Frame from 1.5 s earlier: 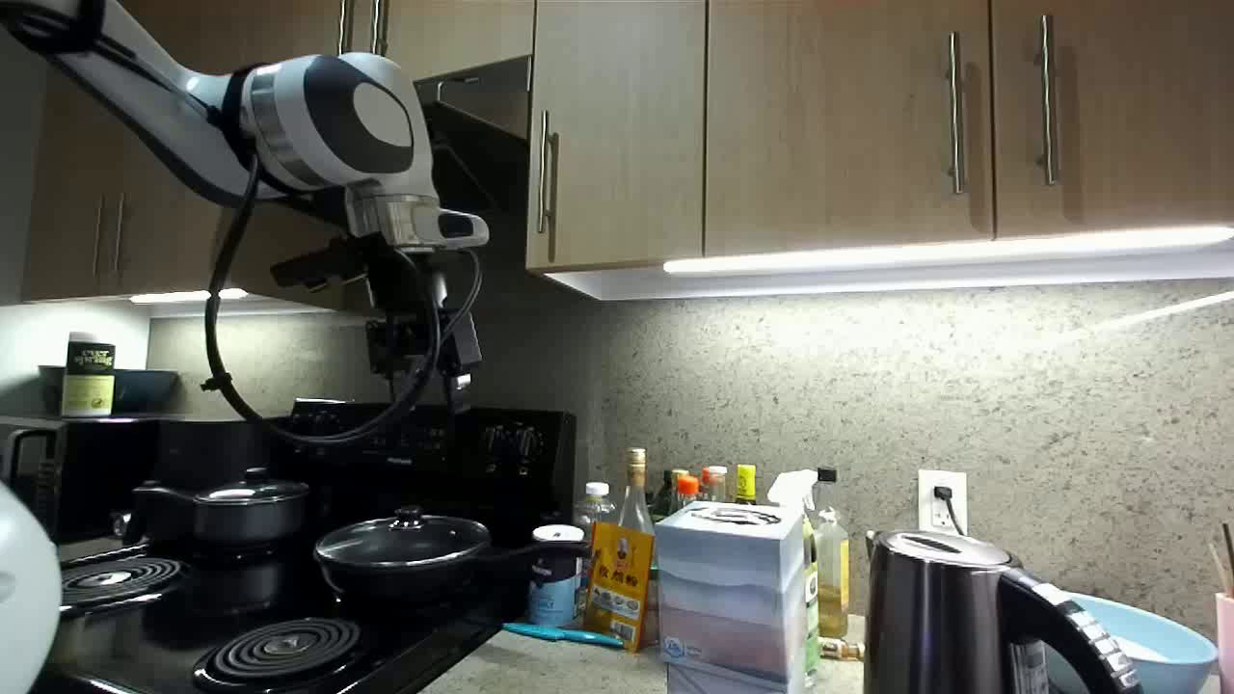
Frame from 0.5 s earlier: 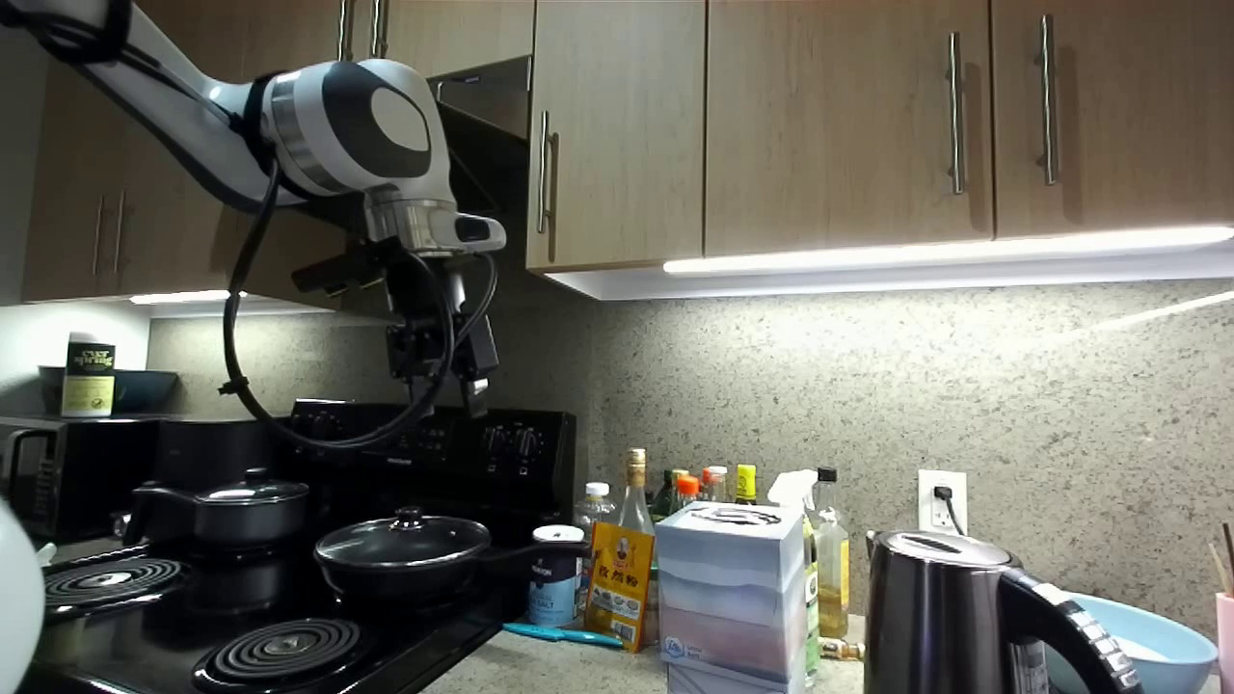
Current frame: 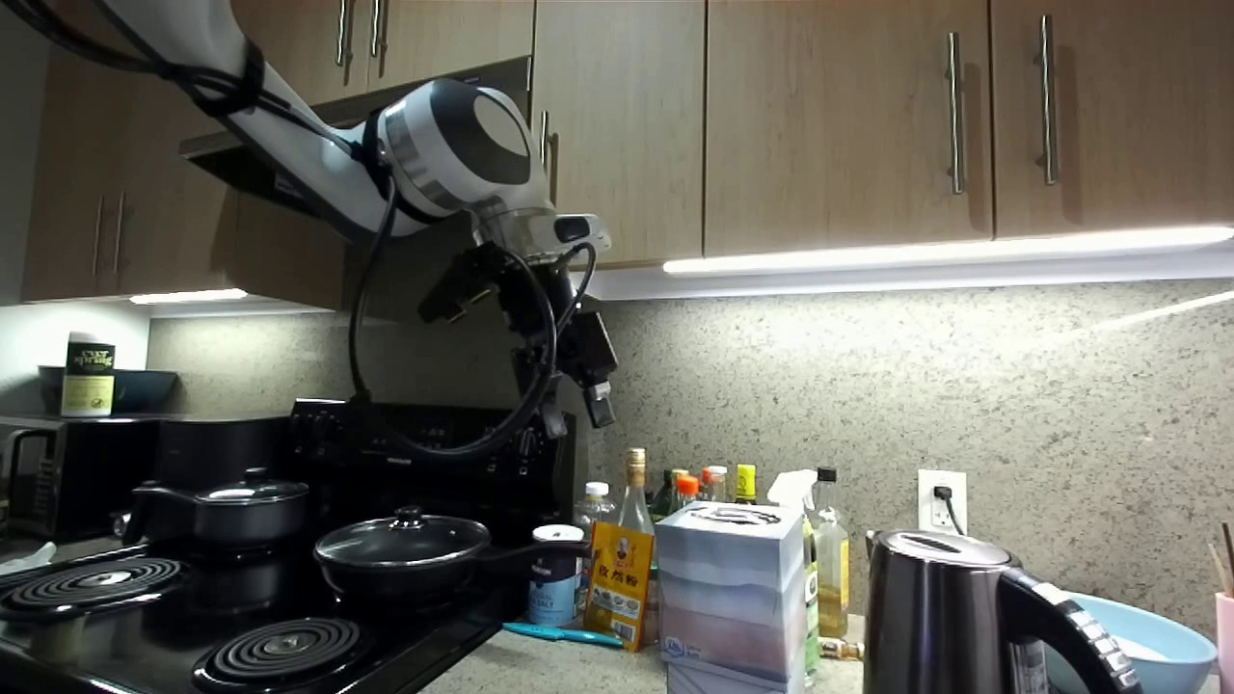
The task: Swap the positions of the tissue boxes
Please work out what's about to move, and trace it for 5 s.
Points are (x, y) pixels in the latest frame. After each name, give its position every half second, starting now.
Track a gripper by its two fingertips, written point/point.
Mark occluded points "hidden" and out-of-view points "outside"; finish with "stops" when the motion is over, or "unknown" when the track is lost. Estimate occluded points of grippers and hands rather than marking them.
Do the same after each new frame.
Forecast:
pastel striped tissue box: (731, 594) (731, 594) (731, 594) (731, 594) (731, 594) (737, 594) (706, 562) (666, 523) (584, 552) (570, 561) (561, 593)
black robot gripper: (555, 436)/(604, 424) (579, 447)/(630, 437) (604, 458)/(657, 450) (623, 467)/(679, 461) (644, 500)/(703, 492) (679, 522)/(717, 519) (653, 498)/(675, 496) (612, 463)/(621, 461) (546, 487)/(553, 487) (532, 498)/(540, 498) (529, 530)/(537, 529)

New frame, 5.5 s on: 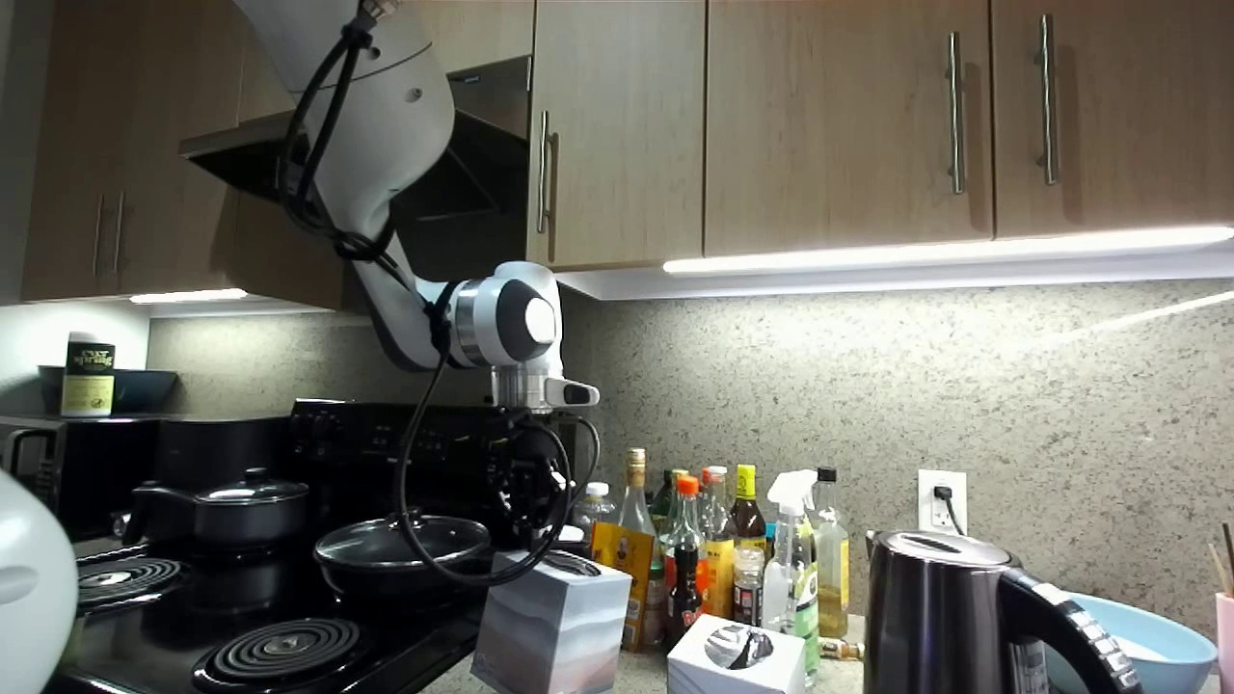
pastel striped tissue box: (551, 627) (558, 647) (564, 668) (554, 680) stops
white tissue box: (737, 692) (737, 692) (737, 692) (737, 692) (737, 692) (737, 692) (737, 692) (737, 692) (737, 692) (737, 692) (732, 661)
black robot gripper: (526, 565)/(534, 563) (533, 584)/(540, 582) (539, 603)/(547, 601) (522, 604)/(566, 596) (507, 538)/(594, 520) (572, 505)/(659, 495) (580, 551)/(670, 548) (595, 579)/(688, 576) (640, 615)/(726, 611) (676, 638)/(724, 634) (688, 606)/(707, 603)

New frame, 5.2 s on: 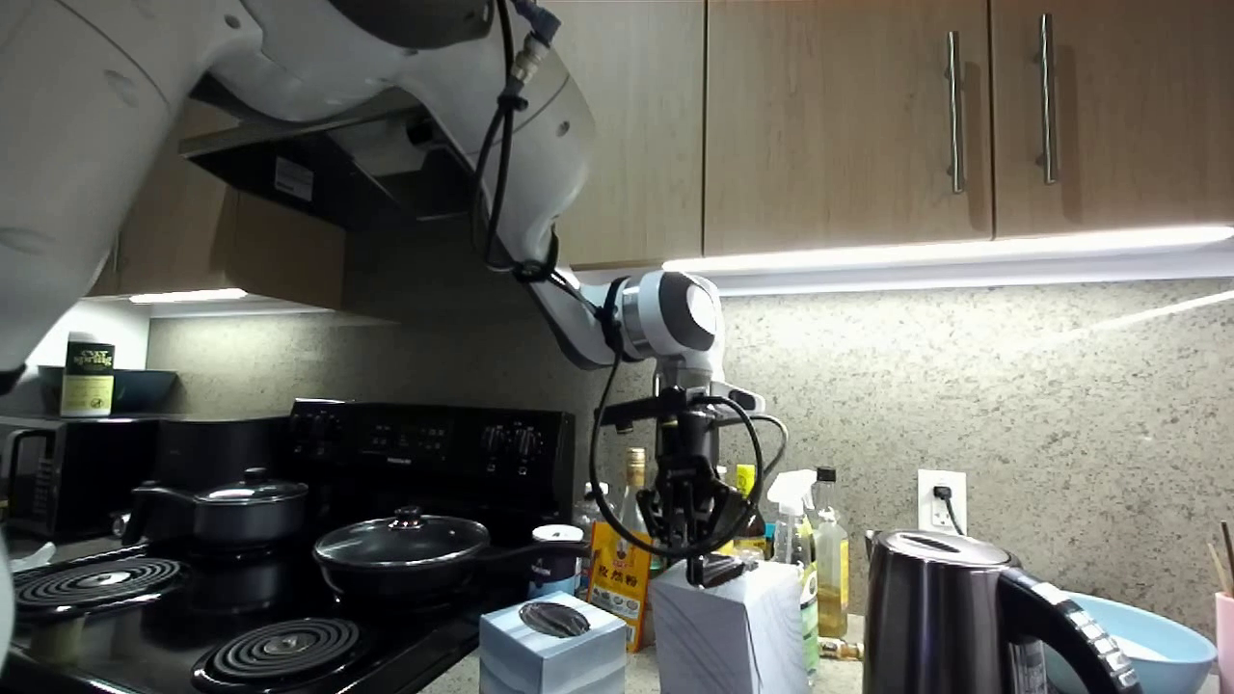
white tissue box: (729, 642) (657, 600) (584, 558) (535, 525) (567, 538) (566, 555) (563, 564) stops
black robot gripper: (688, 582)/(698, 580) (621, 541)/(630, 540) (553, 500)/(563, 499) (506, 470)/(516, 470) (528, 482)/(537, 482) (526, 490)/(535, 489) stops

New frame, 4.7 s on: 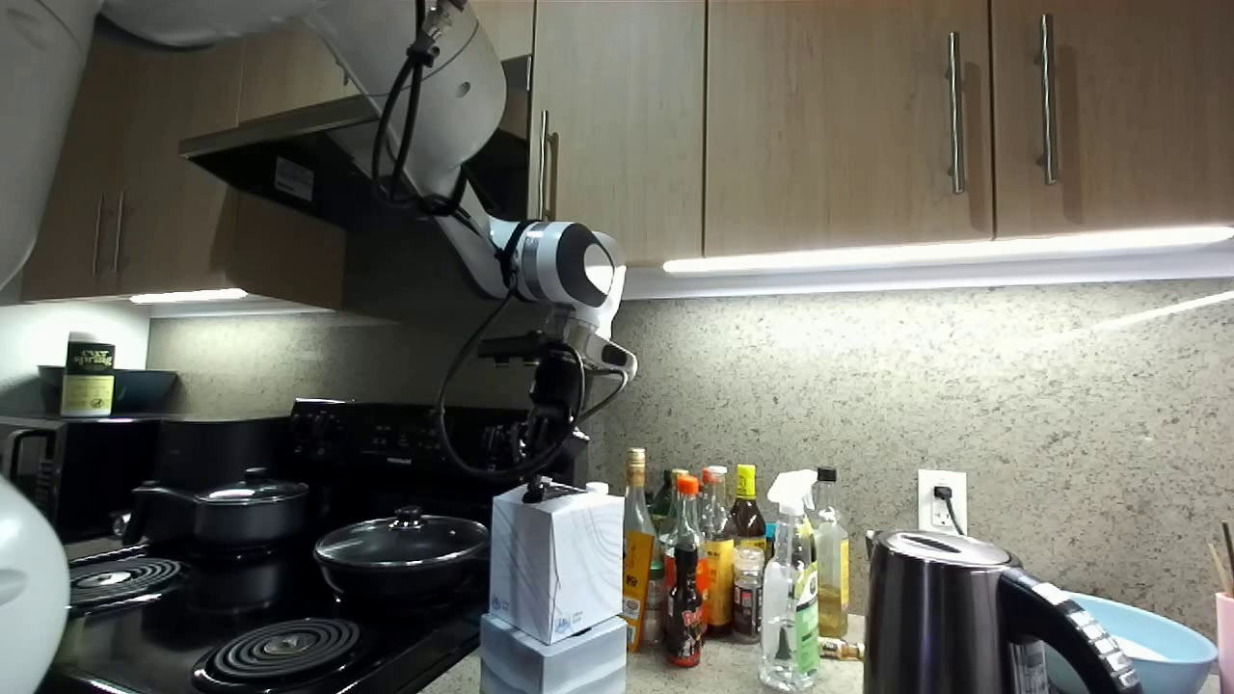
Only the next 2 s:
black robot gripper: (526, 499)/(536, 497) (523, 497)/(540, 497) (516, 486)/(549, 497) (519, 465)/(563, 476) (524, 447)/(573, 455)

